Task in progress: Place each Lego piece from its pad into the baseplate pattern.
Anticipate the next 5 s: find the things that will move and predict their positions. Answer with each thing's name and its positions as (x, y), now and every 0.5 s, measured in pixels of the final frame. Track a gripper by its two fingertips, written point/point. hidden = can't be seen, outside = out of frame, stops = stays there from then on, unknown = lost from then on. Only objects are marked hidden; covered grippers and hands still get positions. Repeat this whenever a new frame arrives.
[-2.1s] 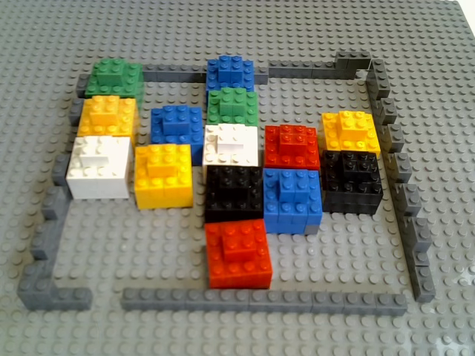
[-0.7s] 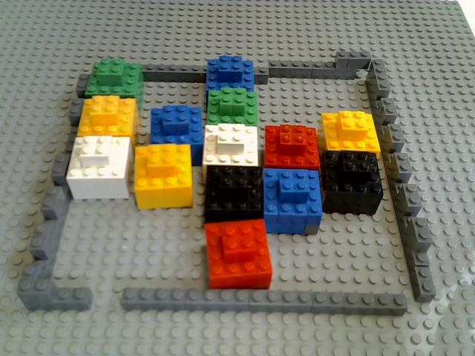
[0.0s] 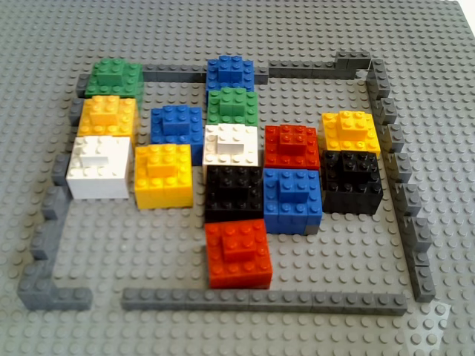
blue Lego block: hidden hidden hidden hidden hidden hidden (1, 309) (70, 171) (114, 54) (131, 4) (147, 23)
white Lego block: hidden hidden hidden hidden hidden hidden hidden (472, 239) (429, 200) (358, 234) (365, 244)
left gripper: outside outside outside outside outside outside outside (46, 105)/(89, 120) (81, 29)/(121, 36) (110, 0)/(145, 0) (125, 4)/(160, 7)
right gripper: outside outside outside outside outside outside outside outside (414, 185)/(462, 182) (341, 220)/(384, 219) (349, 231)/(393, 230)

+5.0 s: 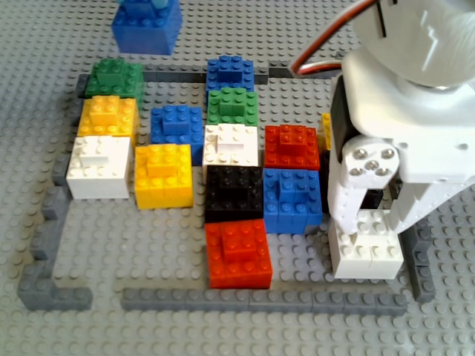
blue Lego block: (147, 23) (151, 39) (157, 49) (159, 57) (166, 58) (169, 60) (173, 68) (169, 83) stops
white Lego block: (365, 244) (369, 244) (377, 242) stops
left gripper: (125, 4)/(160, 7) (130, 20)/(166, 25) (135, 30)/(172, 36) (138, 39)/(174, 45) (145, 40)/(181, 45) (149, 44)/(185, 47) (154, 53)/(189, 55) (151, 59)/(186, 61) (152, 88)/(193, 93) (103, 174)/(144, 197) (0, 315)/(9, 332)
right gripper: (349, 231)/(393, 230) (348, 233)/(399, 231) (334, 233)/(413, 228) (333, 225)/(420, 219) (362, 200)/(448, 185) outside outside outside outside outside outside

